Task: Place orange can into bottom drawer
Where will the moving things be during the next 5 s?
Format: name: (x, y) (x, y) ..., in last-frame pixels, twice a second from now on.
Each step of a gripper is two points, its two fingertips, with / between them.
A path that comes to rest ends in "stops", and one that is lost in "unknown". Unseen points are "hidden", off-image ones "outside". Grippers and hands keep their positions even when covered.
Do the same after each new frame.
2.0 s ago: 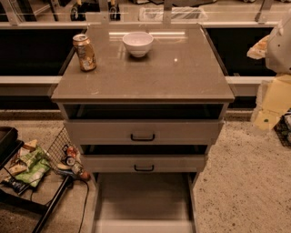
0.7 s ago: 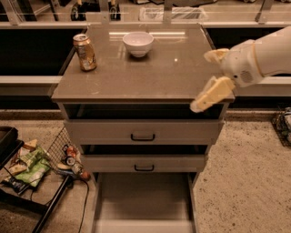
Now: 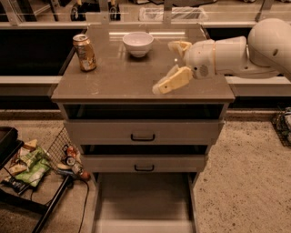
orange soda can: (85, 52) (85, 52) (85, 52) (85, 52) (85, 52) (85, 52) (85, 52) (85, 52) (92, 52) (103, 51) (115, 51)
robot gripper with yellow fingers: (155, 90)/(169, 45) (150, 87)/(166, 43) (139, 80)/(157, 40) (114, 64)/(137, 30) (94, 56)/(119, 24) (80, 54)/(105, 25) (71, 56)/(98, 30) (69, 52)/(88, 36) (76, 50)/(93, 35) (86, 49)/(104, 32) (97, 48)/(116, 30)

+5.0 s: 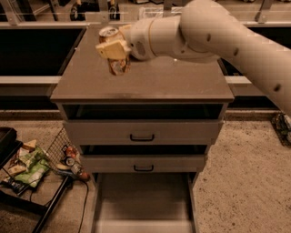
orange soda can: (115, 51) (118, 97) (130, 136) (143, 163) (151, 172) (147, 175) (137, 182) (132, 189) (132, 195) (131, 195) (126, 199)
robot gripper with yellow fingers: (97, 48)/(116, 30) (99, 97)/(119, 74) (113, 137)/(129, 114) (128, 163)/(141, 143) (137, 171)/(150, 153) (134, 175)/(146, 157) (126, 186)/(135, 168) (123, 193)/(130, 176) (124, 199)/(130, 183) (122, 200)/(129, 183) (118, 204)/(124, 187)

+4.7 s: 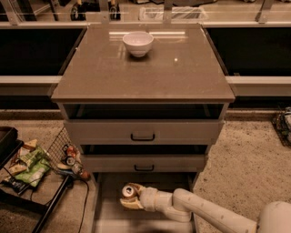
orange soda can: (130, 196) (125, 201) (124, 203) (124, 204) (124, 205) stops
robot gripper with yellow fingers: (121, 200)/(127, 184) (117, 206)/(122, 189) (116, 208)/(121, 192) (117, 209)/(122, 193) (118, 213)/(123, 192) (119, 219)/(124, 189) (120, 224)/(125, 187) (125, 226)/(129, 186) (137, 227)/(141, 186) (150, 225)/(155, 183) (158, 223)/(166, 179)

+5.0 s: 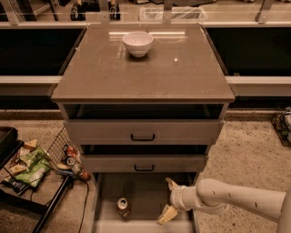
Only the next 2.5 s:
robot gripper with yellow fingers: (158, 223)/(166, 179) (156, 222)/(170, 176) (154, 221)/(174, 173) (165, 213)/(186, 169) (187, 200)/(214, 162) (203, 191)/(234, 157)

